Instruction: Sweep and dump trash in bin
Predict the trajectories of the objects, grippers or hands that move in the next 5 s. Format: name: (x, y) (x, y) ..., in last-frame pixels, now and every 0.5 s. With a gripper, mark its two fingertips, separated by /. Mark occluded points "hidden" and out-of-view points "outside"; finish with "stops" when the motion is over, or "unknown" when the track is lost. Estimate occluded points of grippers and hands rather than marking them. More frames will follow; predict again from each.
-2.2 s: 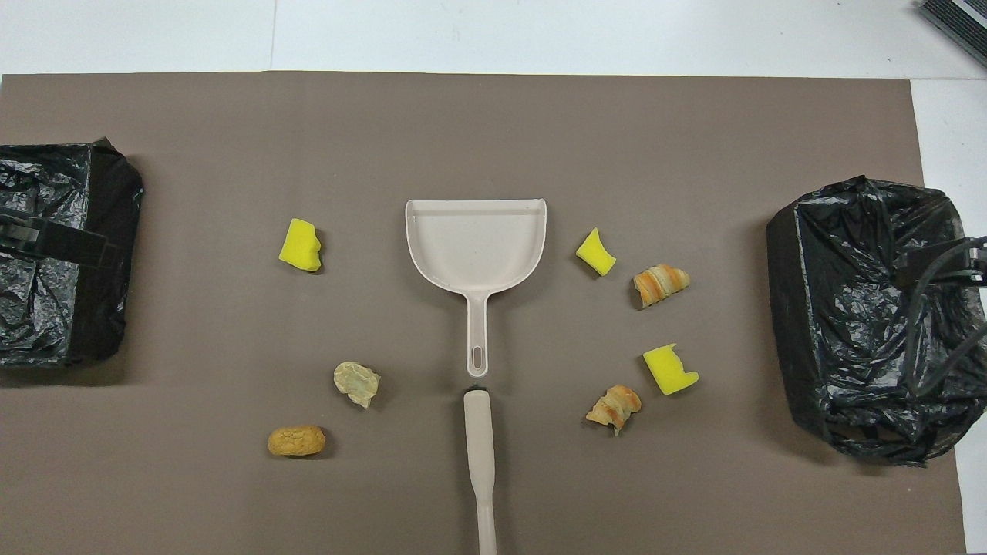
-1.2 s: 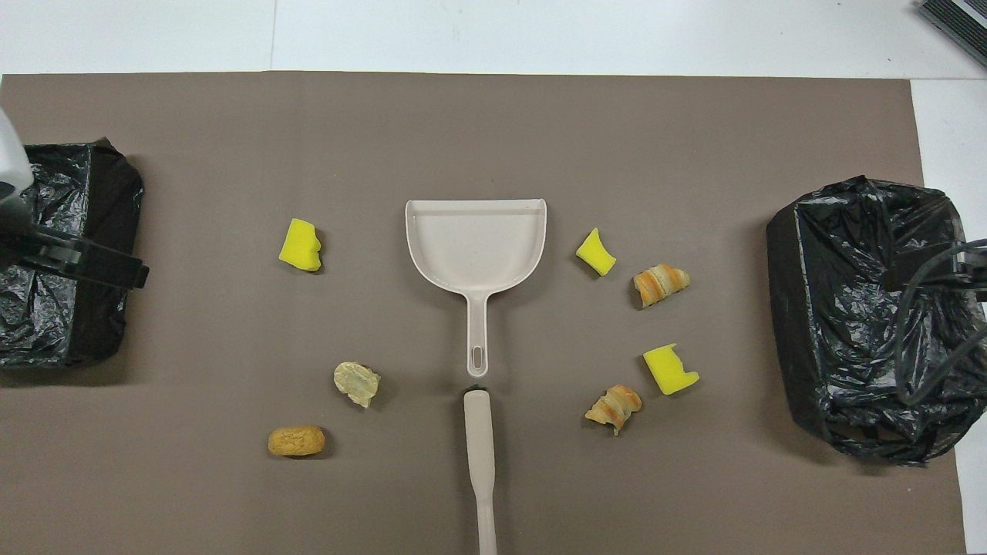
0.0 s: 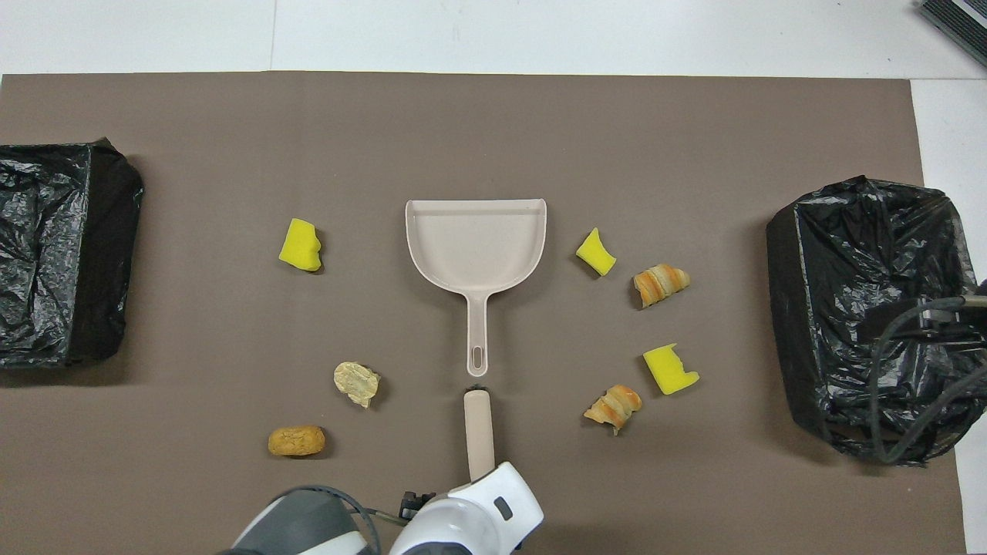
beige dustpan: (477, 265) (477, 265) (477, 265) (477, 265) (477, 265) (477, 265) (477, 265) (490, 261) (505, 257) (518, 252) (521, 276)
beige hand brush with black bristles: (483, 473) (483, 473) (483, 473) (470, 475) (408, 464) (349, 427) (309, 358) (271, 407) (255, 430) (245, 441) (207, 392)
pale pastry piece: (356, 384) (356, 384) (356, 384) (356, 384) (356, 384) (346, 377) hidden (305, 339) (306, 340) (307, 341) (312, 323)
brown nugget: (296, 441) (296, 441) (296, 441) (296, 441) (296, 441) hidden (296, 441) (296, 441) (284, 426) (268, 407) (255, 362)
robot's left gripper: (498, 511)/(434, 498) (517, 526)/(457, 517) (511, 529)/(477, 525) (480, 528)/(463, 527) (401, 524)/(383, 520) (337, 479)/(322, 471) (293, 394)/(278, 387) (237, 444)/(224, 431) (218, 516)/(213, 499) (213, 485)/(207, 470) (200, 394)/(192, 380)
robot's right gripper: (951, 342)/(866, 334) (948, 349)/(864, 342) (929, 345)/(846, 340) (810, 297)/(737, 297) (682, 284)/(617, 281) (562, 318)/(501, 309) (512, 345)/(458, 339) (499, 338)/(478, 336) (548, 307)/(527, 312) (579, 300)/(562, 313) (612, 290)/(600, 308)

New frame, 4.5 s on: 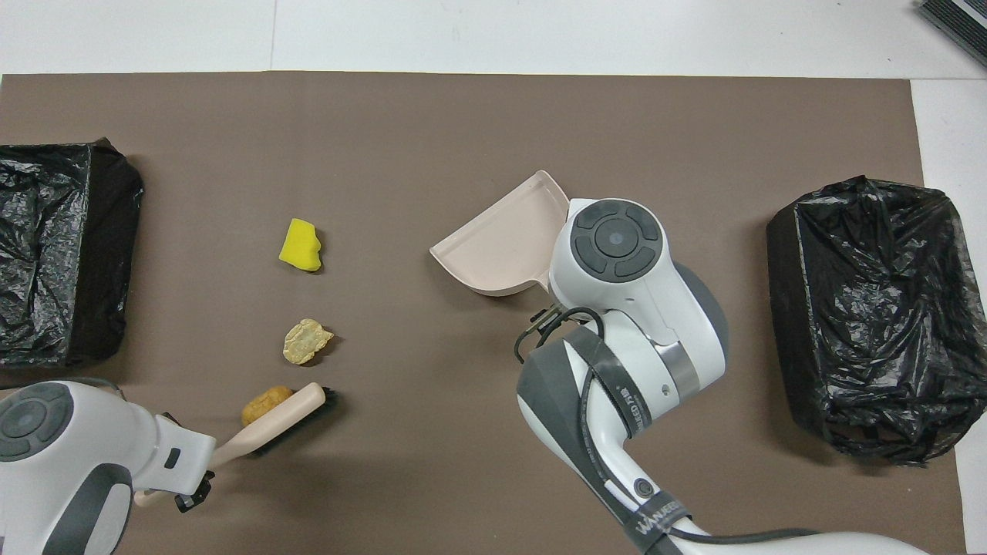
beige dustpan: (520, 251) (521, 279) (519, 305) (515, 321) (515, 321) (515, 321) (515, 321) (502, 318) (494, 313) (483, 311) (478, 311)
beige hand brush with black bristles: (244, 442) (204, 387) (146, 351) (132, 346) (254, 347) (362, 372) (451, 401) (413, 380) (277, 307) (245, 265) (317, 299)
yellow sponge chunk: (301, 245) (301, 245) (301, 245) (301, 245) (306, 244) (314, 242) (314, 242) (315, 242) (315, 242) (315, 242) (362, 283)
pale pastry piece: (307, 341) (313, 321) (314, 310) (310, 311) (325, 307) (394, 301) (480, 301) (479, 300) (468, 296) (458, 294) (455, 294)
brown nugget: (267, 405) (253, 358) (246, 330) (247, 331) (290, 335) (395, 344) (486, 353) (489, 349) (480, 344) (470, 343) (466, 344)
robot's left gripper: (207, 477)/(201, 462) (198, 388)/(190, 374) (109, 403)/(92, 397) (124, 389)/(104, 390) (267, 385)/(249, 386) (386, 410)/(370, 411) (472, 447)/(455, 447) (438, 431)/(420, 432) (290, 353)/(272, 353) (226, 294)/(209, 293) (310, 333)/(295, 329)
robot's right gripper: (582, 299)/(565, 311) (612, 290)/(601, 309) (607, 299)/(605, 321) (596, 308)/(596, 329) (596, 308)/(596, 329) (597, 308)/(596, 329) (597, 307)/(596, 329) (586, 309)/(586, 330) (578, 301)/(577, 322) (565, 302)/(564, 322) (563, 302)/(562, 322)

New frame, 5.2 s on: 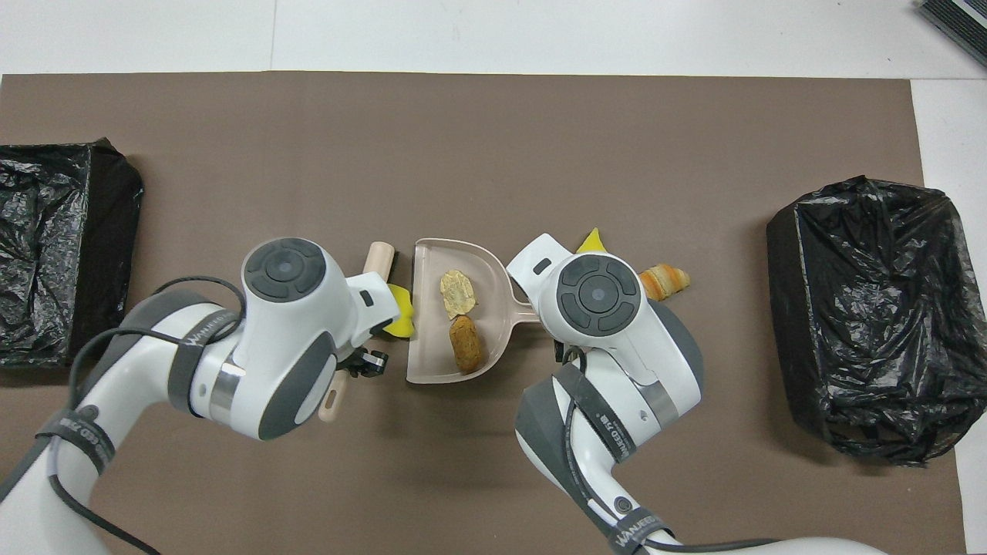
beige dustpan: (478, 311) (478, 311) (478, 311) (501, 290) (581, 266) (736, 274) (888, 284) (957, 290) (963, 293) (934, 282) (825, 223)
beige hand brush with black bristles: (358, 327) (395, 360) (402, 390) (402, 450) (431, 504) (446, 512) (458, 512) (467, 504) stops
yellow sponge chunk: (395, 311) (432, 340) (449, 353) (466, 333) (545, 315) (697, 322) (844, 330) (892, 329) stops
pale pastry piece: (456, 293) (454, 296) (455, 298) (476, 278) (553, 254) (705, 260) (852, 269) (893, 278) (839, 285) stops
brown nugget: (466, 344) (477, 339) (483, 336) (505, 313) (589, 292) (745, 301) (895, 312) (933, 309) (878, 275) (867, 265) (867, 265)
robot's left gripper: (351, 365)/(336, 360) (431, 404)/(414, 404) (411, 433)/(392, 433) (410, 493)/(391, 493) outside outside outside (488, 537)/(430, 542) (434, 425)/(368, 424) (281, 322)/(201, 311) (204, 288)/(115, 275)
robot's right gripper: (563, 302)/(562, 322) (563, 302)/(563, 322) (564, 301)/(563, 321) (587, 277)/(587, 298) (676, 245)/(677, 267) (856, 225)/(861, 249) outside outside outside outside (954, 270)/(934, 290)

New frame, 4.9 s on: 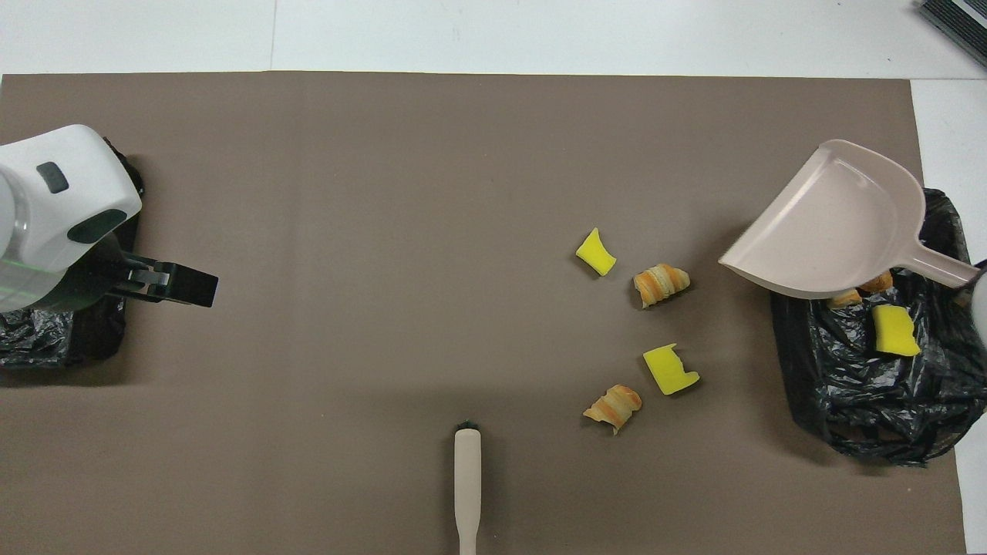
beige dustpan: (850, 230) (705, 192) (576, 214) (481, 233) (469, 235) stops
beige hand brush with black bristles: (467, 504) (467, 504) (467, 504) (467, 504) (467, 504) (467, 504) (467, 504) (467, 504) (467, 504) (474, 507) (501, 507)
robot's left gripper: (203, 294)/(113, 280) (207, 282)/(119, 269) (207, 283)/(119, 269) (207, 282)/(119, 269) (206, 278)/(118, 265) (216, 250)/(129, 237) (275, 234)/(196, 218) (358, 229)/(291, 210) (429, 262)/(366, 248) (496, 302)/(439, 294) (487, 300)/(451, 296)
robot's right gripper: outside/(972, 294) (776, 265)/(751, 275) (590, 280)/(567, 282) (486, 306)/(466, 306) (489, 305)/(453, 306) (495, 369)/(433, 370) (494, 486)/(432, 486) outside outside outside outside

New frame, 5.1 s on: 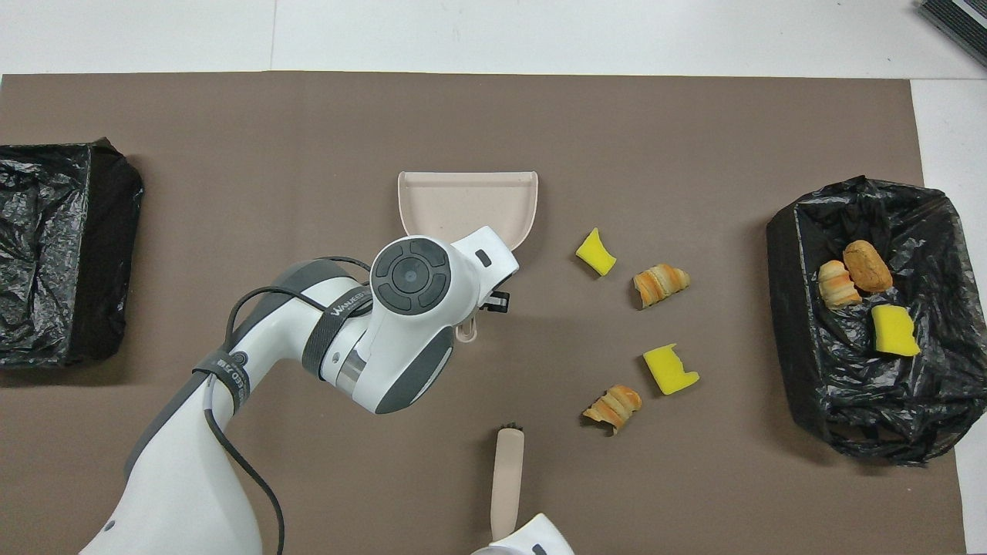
beige dustpan: (469, 236) (457, 230) (443, 245) (431, 277) (424, 299) (422, 305) (420, 310) (426, 318) (437, 343) (440, 355) (441, 359)
beige hand brush with black bristles: (504, 507) (608, 451) (690, 383) (715, 324) (660, 308) (568, 332) (496, 345) (516, 343) (632, 356) (708, 407) (697, 448)
small yellow sponge wedge: (595, 253) (595, 253) (595, 253) (595, 253) (584, 256) (522, 274) (436, 280) (429, 287) (442, 310) (447, 321) (447, 325)
striped croissant piece: (660, 284) (660, 284) (660, 284) (650, 286) (612, 296) (531, 329) (478, 340) (474, 356) (484, 385) (487, 397) (487, 402)
notched yellow sponge piece: (669, 368) (669, 368) (669, 368) (669, 368) (669, 368) hidden (669, 368) hidden (669, 368) (669, 368) (646, 364)
robot's left gripper: (482, 299)/(453, 295) (450, 285)/(431, 280) (395, 302)/(379, 288) (361, 311)/(354, 292) (346, 318)/(343, 299) (341, 322)/(339, 302) (342, 327)/(340, 307) (345, 330)/(344, 310) (357, 348)/(357, 328) (358, 359)/(359, 339) (359, 365)/(360, 344)
robot's right gripper: outside (614, 517)/(595, 515) (733, 415)/(715, 417) (750, 348)/(733, 351) (672, 341)/(657, 345) (587, 370)/(573, 373) (504, 386)/(489, 387) (520, 386)/(504, 386) (649, 397)/(633, 397) (758, 442)/(741, 444) (732, 496)/(715, 497)

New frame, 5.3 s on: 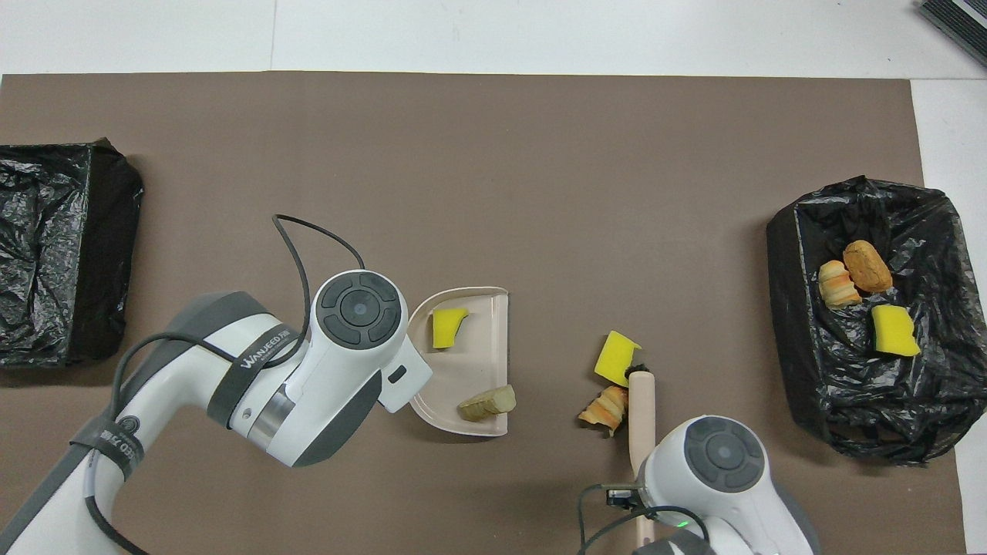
beige dustpan: (441, 361) (444, 365) (442, 365) (436, 355) (432, 341) (432, 341) (432, 341) (419, 332) (367, 311) (254, 286) (74, 250)
beige hand brush with black bristles: (643, 458) (543, 434) (475, 410) (517, 399) (602, 392) (533, 398) (522, 402) (559, 401) (558, 403) (488, 452) (449, 479)
small yellow sponge wedge: (447, 327) (450, 332) (442, 325) (435, 310) (432, 294) (429, 299) (428, 302) (418, 292) (369, 270) (257, 243) (65, 211)
striped croissant piece: (487, 404) (485, 408) (443, 380) (422, 362) (421, 359) (421, 359) (421, 358) (406, 348) (353, 327) (239, 308) (54, 277)
notched yellow sponge piece: (617, 358) (567, 336) hidden hidden (540, 327) (496, 324) (468, 327) (461, 322) (412, 303) (301, 280) (120, 239)
torn striped croissant piece: (606, 409) (536, 395) (466, 366) (441, 349) (441, 338) (440, 338) (441, 338) (429, 329) (378, 310) (267, 287) (85, 254)
robot's left gripper: (359, 365)/(360, 345) (364, 372)/(365, 351) (362, 375)/(363, 354) (348, 360)/(347, 340) (350, 360)/(348, 340) (352, 360)/(350, 340) (353, 358)/(351, 338) (343, 346)/(344, 325) (286, 314)/(288, 293) (151, 299)/(153, 276) outside
robot's right gripper: (656, 506)/(640, 505) (549, 481)/(533, 478) (457, 446)/(441, 441) (543, 449)/(525, 448) (622, 430)/(605, 432) (525, 438)/(509, 439) (530, 447)/(514, 448) (590, 442)/(572, 444) (577, 442)/(559, 444) (509, 503)/(491, 505) (464, 530)/(448, 531)

